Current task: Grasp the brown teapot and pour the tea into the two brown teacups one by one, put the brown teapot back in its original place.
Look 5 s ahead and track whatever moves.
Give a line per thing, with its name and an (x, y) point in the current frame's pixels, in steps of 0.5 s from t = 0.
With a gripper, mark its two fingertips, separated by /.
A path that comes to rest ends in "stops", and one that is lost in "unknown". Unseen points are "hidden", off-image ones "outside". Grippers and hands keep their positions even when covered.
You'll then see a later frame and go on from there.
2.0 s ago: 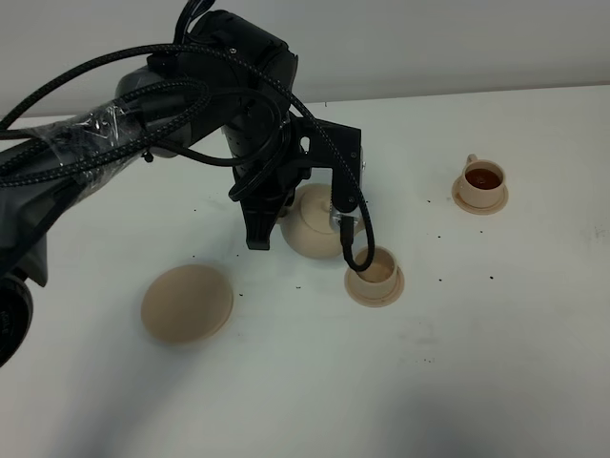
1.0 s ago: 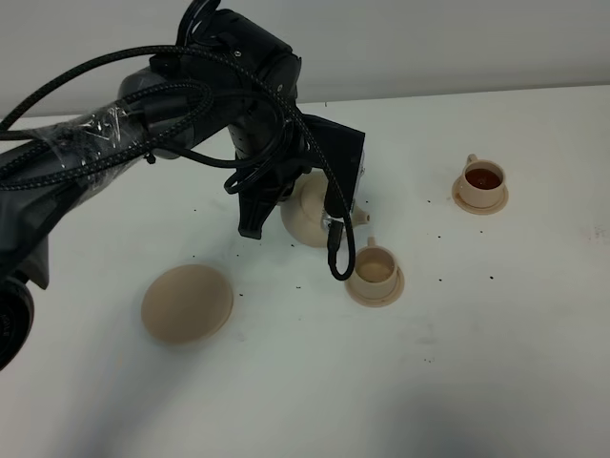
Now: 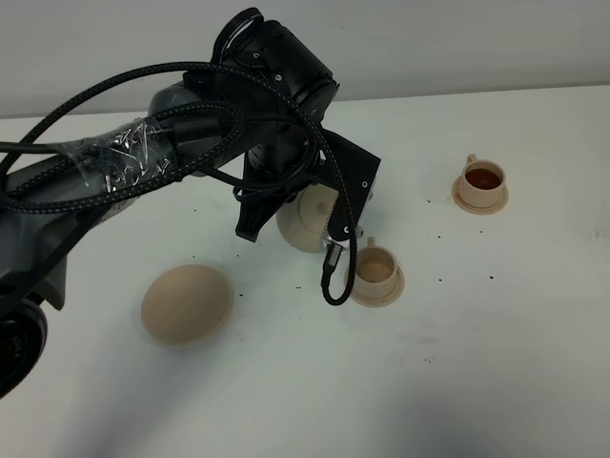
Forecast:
brown teapot: (312, 216) (312, 217) (313, 219) (316, 219) (313, 219) (315, 219) (319, 216) (323, 212) (326, 210) (325, 207) (328, 205)
black robot gripper: (275, 204)/(280, 194) (276, 205)/(281, 194) (277, 205)/(283, 195) (280, 204)/(285, 194) (278, 204)/(284, 194) (279, 204)/(285, 194) (285, 200)/(290, 190) (289, 197)/(295, 186) (291, 194)/(297, 183) (291, 191)/(297, 181) (295, 188)/(301, 178)

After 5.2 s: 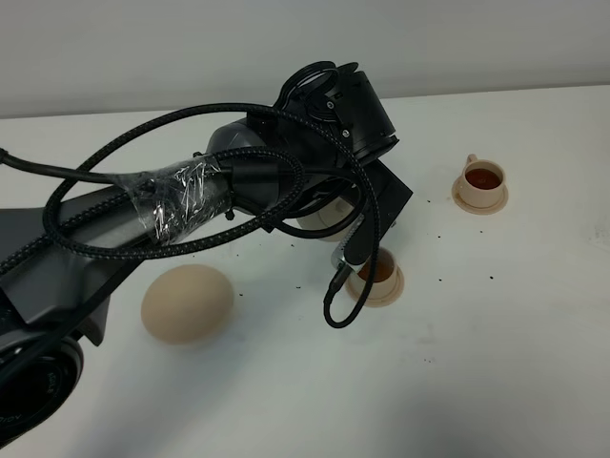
brown teapot: (330, 204) (332, 201) (334, 199) (335, 196) (334, 193) (335, 193) (339, 195) (342, 196) (340, 196) stops
black robot gripper: (296, 187)/(302, 177) (299, 184)/(305, 173) (301, 181)/(307, 170) (304, 178)/(310, 167) (303, 174)/(309, 163) (304, 174)/(309, 164) (307, 177)/(313, 167) (309, 180)/(315, 170) (308, 179)/(313, 168) (308, 176)/(313, 166) (309, 172)/(315, 162)

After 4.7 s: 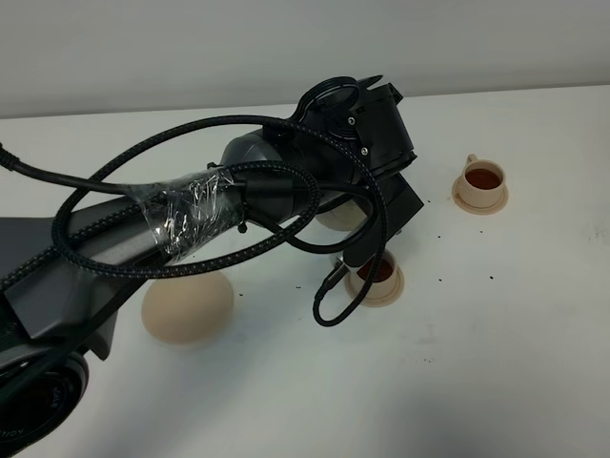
brown teapot: (339, 194) (339, 191) (339, 191) (344, 190) (348, 190) (347, 190) (347, 191) (340, 202) (331, 206) (329, 214) (331, 226)
black robot gripper: (308, 175)/(314, 164) (310, 170)/(316, 160) (311, 169)/(317, 159) (315, 168)/(322, 158) (319, 167)/(326, 157) (319, 167)/(325, 157) (318, 168)/(324, 159) (308, 182)/(314, 171) (296, 192)/(302, 182) (292, 211)/(295, 201) (295, 231)/(297, 220)

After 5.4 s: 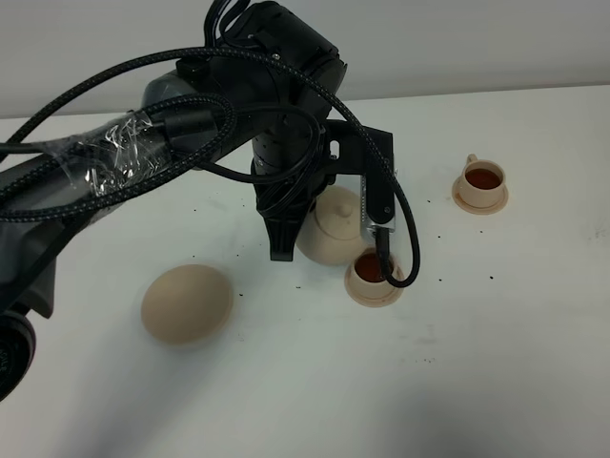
brown teapot: (333, 226) (351, 234) (320, 195) (242, 224) (216, 245) (202, 263) (188, 281) (183, 289) (184, 269) (179, 270) (182, 279)
black robot gripper: (296, 232)/(298, 221) (312, 242)/(313, 230) (281, 208)/(280, 196) (203, 241)/(201, 230) (181, 265)/(177, 254) (173, 287)/(168, 277) (165, 308)/(158, 299) (158, 315)/(151, 305) (154, 297)/(147, 287) (139, 297)/(134, 287) (142, 304)/(137, 294)

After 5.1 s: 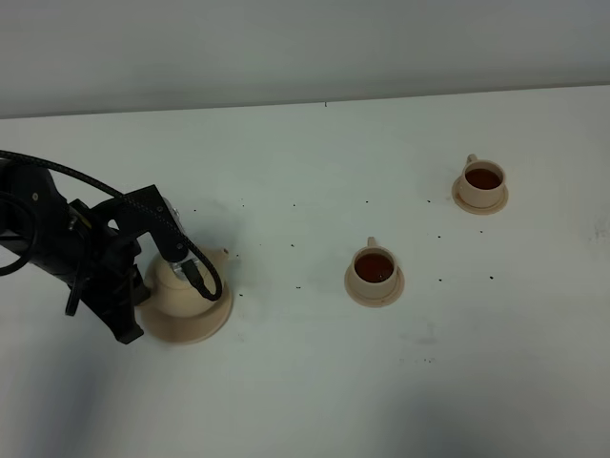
black robot gripper: (143, 305)/(137, 295) (138, 308)/(133, 297) (138, 311)/(133, 301) (141, 316)/(136, 305) (142, 314)/(137, 303) (141, 315)/(136, 304) (141, 315)/(136, 304) (144, 317)/(139, 304) (149, 322)/(142, 303) (149, 324)/(141, 301) (138, 324)/(129, 295)

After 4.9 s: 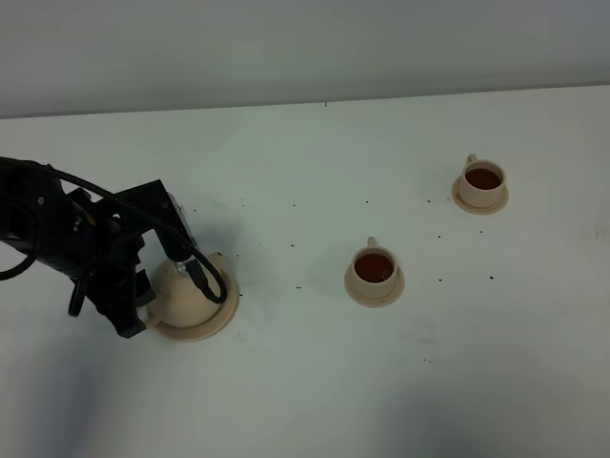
black robot gripper: (147, 324)/(139, 297) (95, 322)/(76, 289) (55, 320)/(29, 282) outside outside outside outside outside outside outside outside

